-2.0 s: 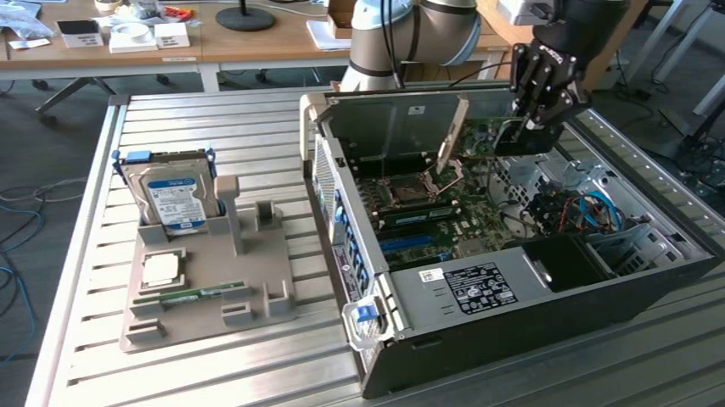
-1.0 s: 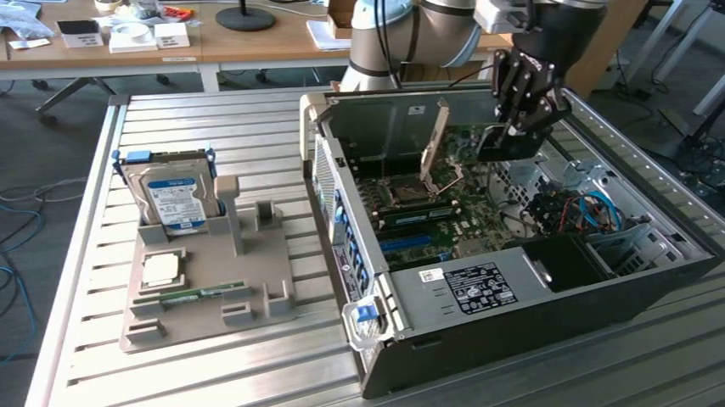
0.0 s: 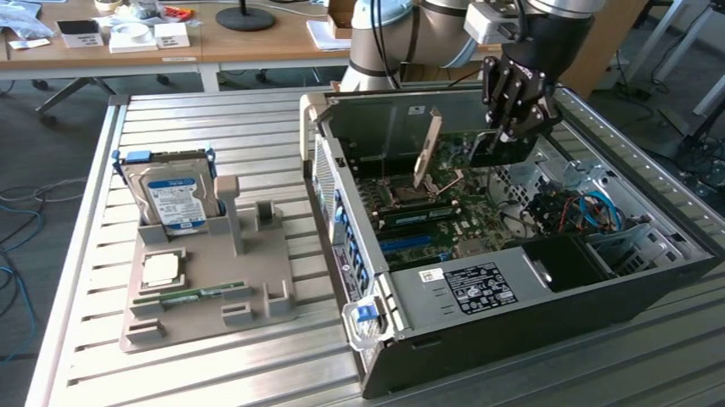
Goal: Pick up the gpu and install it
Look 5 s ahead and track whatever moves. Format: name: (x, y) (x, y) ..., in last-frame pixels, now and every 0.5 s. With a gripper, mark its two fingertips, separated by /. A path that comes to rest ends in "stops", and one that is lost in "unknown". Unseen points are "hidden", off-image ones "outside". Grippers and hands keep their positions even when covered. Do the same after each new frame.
graphics card with metal bracket: (477, 148) (476, 149) (475, 150) (475, 150) (471, 154) (466, 159) (460, 164) (456, 168) (453, 170) (451, 172) (449, 176)
gripper: (488, 143)/(494, 152) (488, 143)/(494, 152) (487, 144)/(493, 153) (487, 145)/(493, 153) (482, 148)/(488, 157) (477, 152)/(483, 161) (471, 157)/(477, 165) (466, 161)/(472, 170) (464, 163)/(470, 171) (463, 165)/(469, 173) (461, 169)/(468, 177)

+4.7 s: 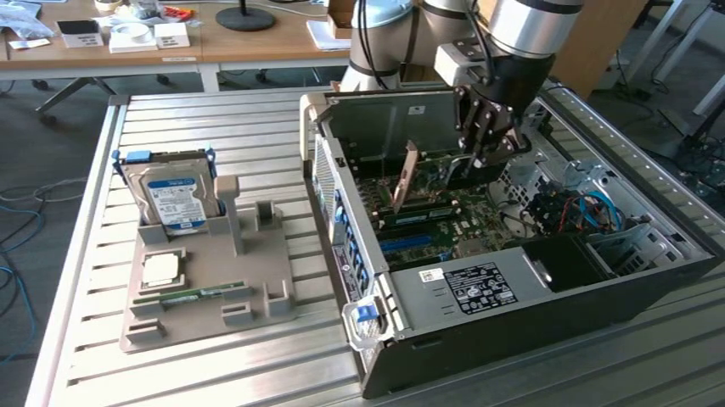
graphics card with metal bracket: (451, 173) (448, 178) (446, 181) (444, 184) (443, 186) (441, 187) (439, 188) (436, 191) (433, 195) stops
gripper: (462, 166)/(469, 175) (460, 170)/(467, 179) (458, 175)/(464, 183) (456, 178)/(461, 186) (454, 180)/(460, 188) (453, 182)/(458, 191) (452, 183)/(457, 192) (448, 185)/(453, 193) (445, 188)/(450, 197) stops

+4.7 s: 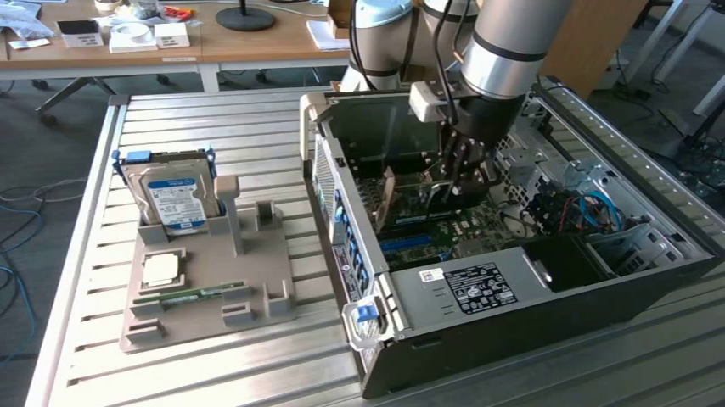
graphics card with metal bracket: (432, 197) (430, 198) (429, 200) (428, 202) (426, 203) (425, 205) (424, 206) (421, 209) (420, 211) stops
gripper: (444, 191)/(449, 200) (442, 194)/(447, 203) (442, 195)/(446, 203) (441, 196)/(445, 205) (438, 198)/(443, 207) (438, 199)/(443, 208) (435, 202)/(440, 210) (432, 204)/(437, 213) stops

